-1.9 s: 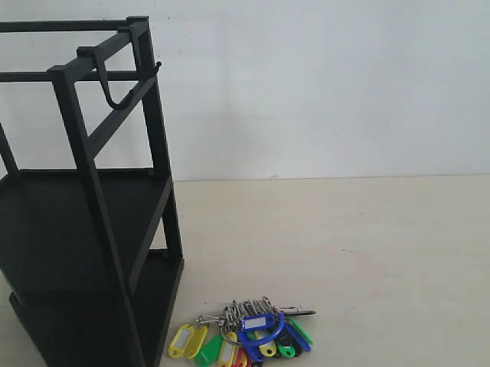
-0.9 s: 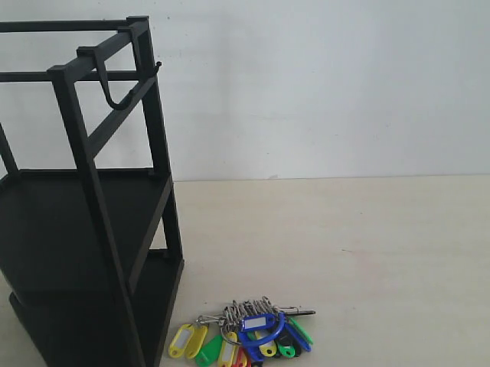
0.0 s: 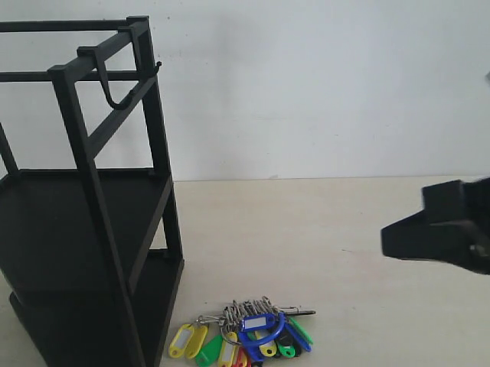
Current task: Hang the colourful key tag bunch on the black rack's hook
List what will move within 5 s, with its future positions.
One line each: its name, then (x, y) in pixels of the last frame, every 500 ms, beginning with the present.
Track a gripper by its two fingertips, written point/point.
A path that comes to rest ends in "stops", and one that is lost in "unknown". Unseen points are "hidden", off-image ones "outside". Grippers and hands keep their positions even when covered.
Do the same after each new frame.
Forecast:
colourful key tag bunch: (243, 333) (243, 333) (242, 334) (241, 334) (240, 335) (230, 332) (228, 278) (239, 238) (247, 246) (252, 240) (237, 220)
robot's right gripper: (381, 241)/(382, 242) (272, 297)/(303, 304) (264, 343)/(296, 354) (249, 336)/(280, 349) (247, 329)/(277, 342) (264, 323)/(267, 324) (263, 226)/(267, 226) (269, 201)/(272, 201) (267, 209)/(270, 208) (267, 192)/(270, 191) (267, 186)/(271, 185)

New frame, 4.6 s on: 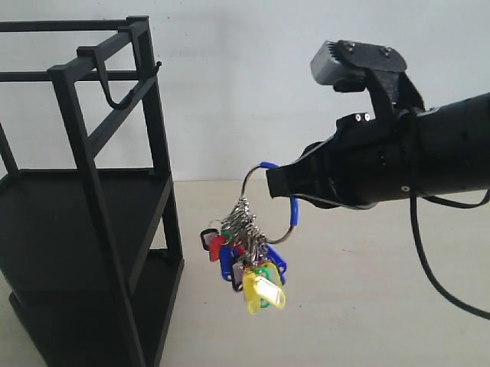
colourful key tag bunch: (253, 239) (233, 215) (214, 190) (195, 166) (159, 165) (142, 167) (142, 173) (139, 169) (129, 179) (127, 189) (125, 200)
robot's right gripper: (273, 185)/(277, 184) (267, 181)/(270, 180) (242, 122)/(246, 122) (209, 103)/(213, 103) (171, 92)/(176, 91) (152, 106)/(157, 105) (151, 106)/(156, 105) (149, 98)/(154, 98) (107, 102)/(113, 101) (70, 99)/(140, 90) (218, 167)/(219, 167)

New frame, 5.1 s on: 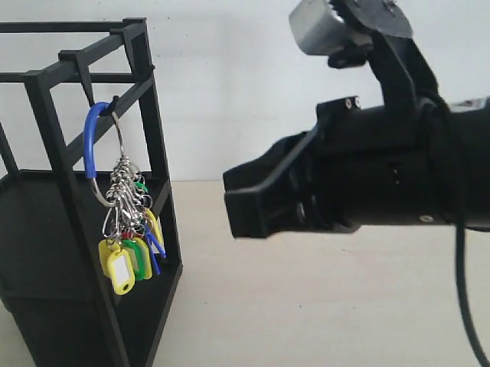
robot's right gripper: (226, 186)/(226, 186) (222, 249)/(223, 249) (266, 254)/(266, 254) (481, 244)/(481, 244) outside outside outside outside stops

